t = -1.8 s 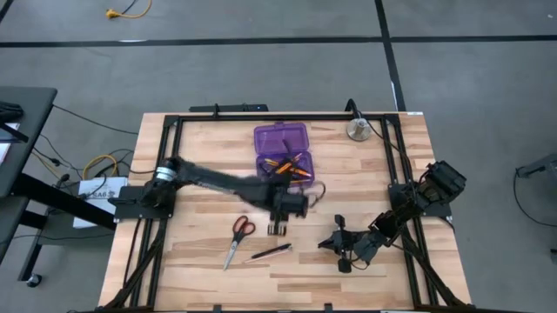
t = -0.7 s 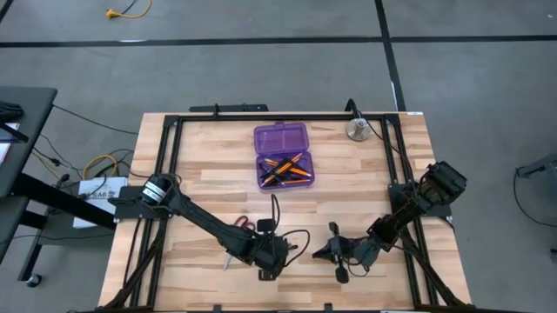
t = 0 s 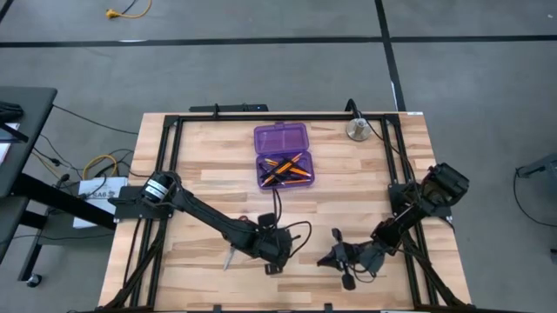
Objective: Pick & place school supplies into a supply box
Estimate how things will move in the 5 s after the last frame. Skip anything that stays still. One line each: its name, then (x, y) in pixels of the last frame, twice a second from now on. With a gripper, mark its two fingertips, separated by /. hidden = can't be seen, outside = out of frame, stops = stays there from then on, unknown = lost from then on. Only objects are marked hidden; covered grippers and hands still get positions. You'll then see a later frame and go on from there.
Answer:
black pen: hidden hidden hidden hidden (293, 233) (295, 218) (296, 208) hidden hidden hidden hidden
robot's left gripper: (282, 241)/(283, 248) (285, 242)/(286, 249) (282, 240)/(283, 247) (285, 237)/(285, 237) (290, 215)/(290, 216) (293, 171)/(293, 171) (291, 195)/(291, 196) (301, 212)/(298, 215) (299, 206)/(294, 212) (295, 209)/(294, 209) (291, 200)/(291, 200)

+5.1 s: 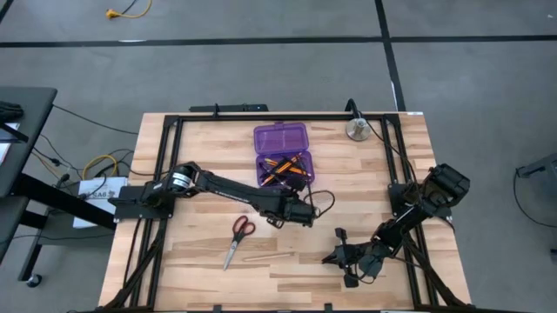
robot's left gripper: (291, 194)/(291, 194) (288, 161)/(287, 162) (275, 198)/(275, 202) (294, 244)/(294, 250) (294, 248)/(294, 259) (290, 248)/(291, 256) (294, 250)/(294, 251) (304, 247)/(304, 247) (304, 241)/(304, 241) (306, 222)/(306, 222) (308, 187)/(308, 187)

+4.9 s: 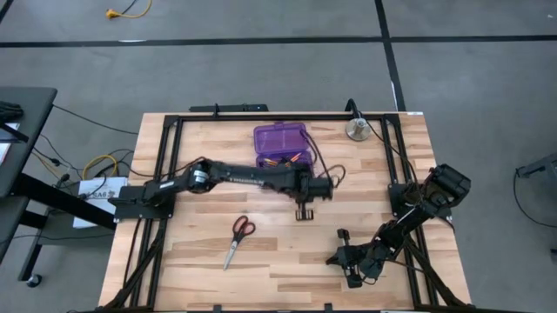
robot's left gripper: (308, 195)/(308, 195) (313, 161)/(313, 161) (308, 158)/(308, 161) (292, 177)/(294, 184) (270, 218)/(272, 227) (239, 245)/(243, 253) (243, 230)/(248, 235) (244, 223)/(249, 228) (244, 225)/(248, 231) stops

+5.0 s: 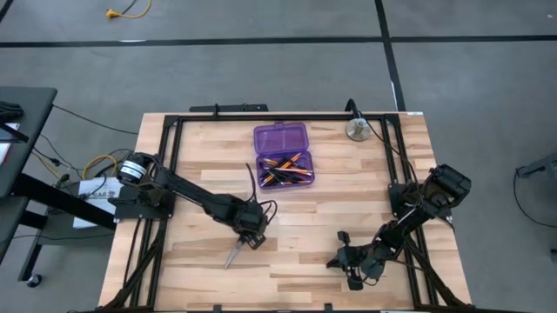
red-handled scissors: (242, 240) (248, 236) (256, 230) (266, 215) (268, 211) (268, 211) (268, 211) (269, 213) (271, 215) (274, 217) (277, 212)
robot's left gripper: (245, 226)/(251, 233) (249, 227)/(251, 229) (264, 225)/(266, 228) (283, 192)/(283, 193) (282, 201)/(283, 204) (260, 222)/(265, 231) (257, 216)/(264, 225) (254, 218)/(261, 226) (258, 228)/(259, 229) (262, 227)/(262, 227) (275, 219)/(275, 219)

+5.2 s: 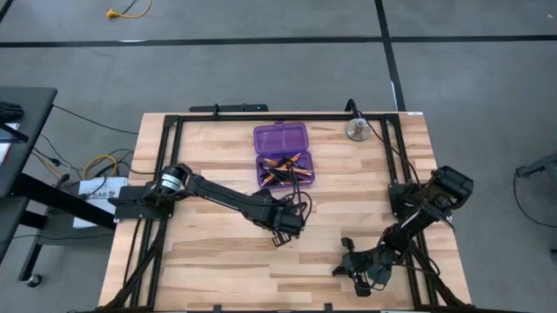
red-handled scissors: (278, 210) (278, 209) (277, 209) (276, 209) (275, 211) (271, 220) (271, 220) (272, 221) (275, 228) (281, 237) (285, 241)
robot's left gripper: (275, 218)/(275, 218) (275, 215)/(275, 215) (281, 212)/(281, 212) (282, 174)/(282, 174) (278, 165)/(278, 165) (281, 213)/(281, 213) (269, 209)/(268, 217) (258, 207)/(257, 219) (258, 219)/(258, 219) (268, 230)/(268, 230) (270, 229)/(269, 232)

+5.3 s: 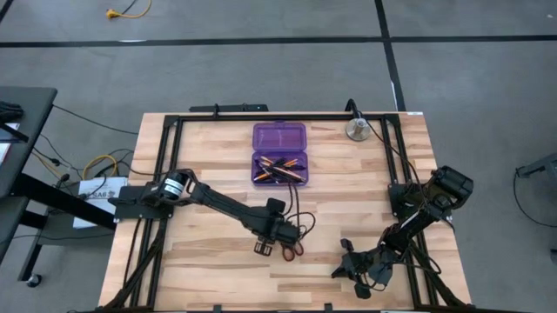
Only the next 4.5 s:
red-handled scissors: (285, 241) (287, 243) (289, 245) (290, 245) (290, 245) (290, 245) hidden hidden hidden (283, 162)
robot's left gripper: (273, 224)/(270, 234) (271, 238)/(271, 239) (283, 230)/(283, 230) (282, 242)/(281, 244) (286, 230)/(282, 241) (281, 236)/(277, 246) (282, 240)/(281, 241) (292, 233)/(292, 235) (285, 198)/(284, 200) (282, 162)/(281, 163)

